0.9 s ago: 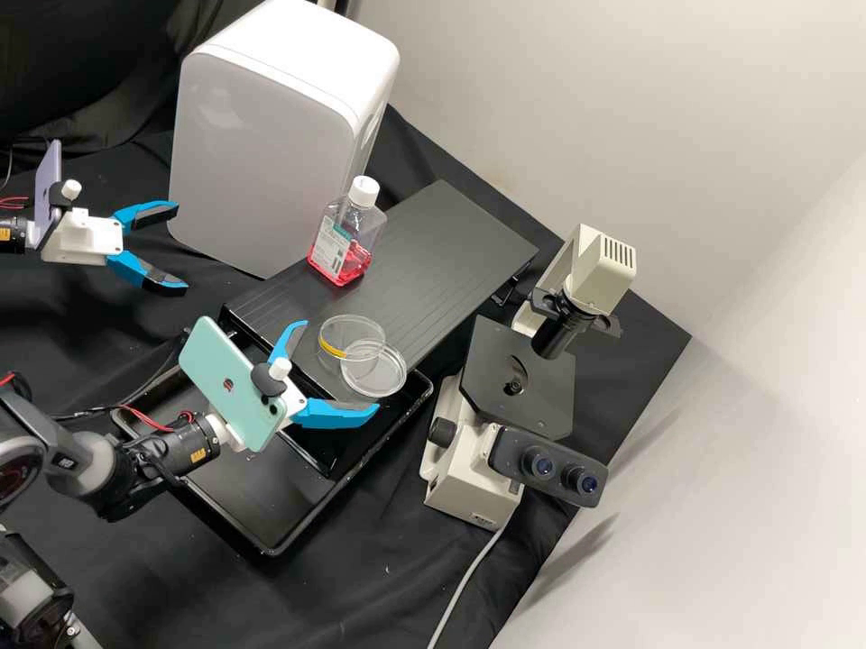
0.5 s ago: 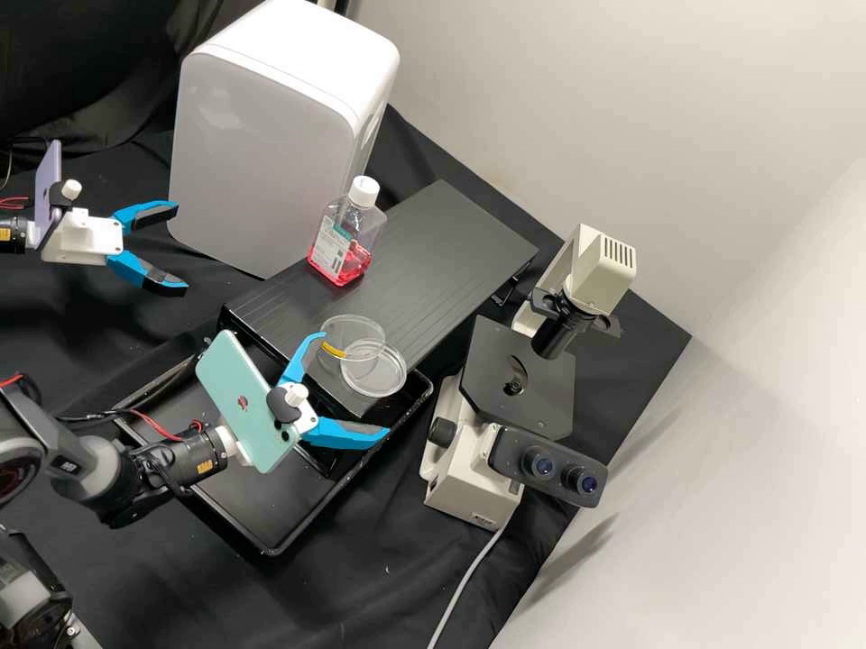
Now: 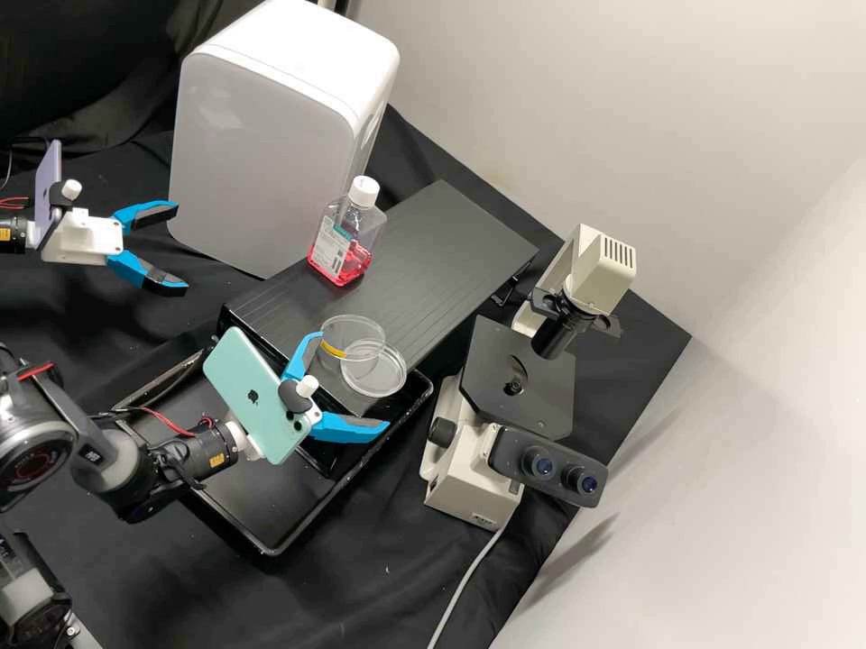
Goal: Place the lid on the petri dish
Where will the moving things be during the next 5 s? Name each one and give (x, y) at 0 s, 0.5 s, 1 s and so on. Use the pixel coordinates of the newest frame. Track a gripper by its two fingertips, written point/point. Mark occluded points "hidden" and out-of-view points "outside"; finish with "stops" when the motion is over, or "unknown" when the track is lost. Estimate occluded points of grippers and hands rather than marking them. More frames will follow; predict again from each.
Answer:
clear petri dish with yellow tape: (352, 343) (352, 343) (353, 342) (354, 339) (356, 338) (357, 341) (364, 340) (371, 335) (365, 322) (354, 329) (354, 325)
clear petri dish lid: (374, 369) (374, 369) (374, 369) (374, 369) (374, 369) (374, 369) (375, 368) (374, 365) (362, 354) (356, 347) (357, 347)
right gripper: (322, 334)/(390, 423) (324, 331)/(393, 420) (335, 327)/(403, 416) (344, 322)/(411, 411) (347, 322)/(407, 397) (355, 324)/(402, 383) (371, 333)/(403, 378) (381, 341)/(403, 375) (377, 342)/(392, 362) (374, 342)/(386, 359) (362, 331)/(388, 363)

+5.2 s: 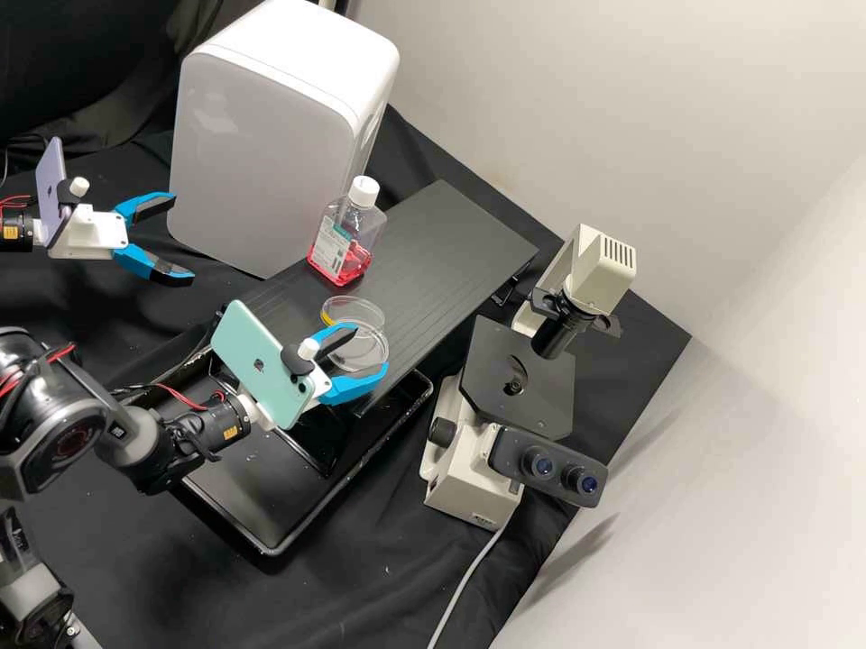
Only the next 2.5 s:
right gripper: (357, 327)/(388, 365) (360, 322)/(402, 382) (335, 290)/(399, 360) (310, 282)/(389, 345) (313, 288)/(392, 351) (317, 287)/(395, 347)

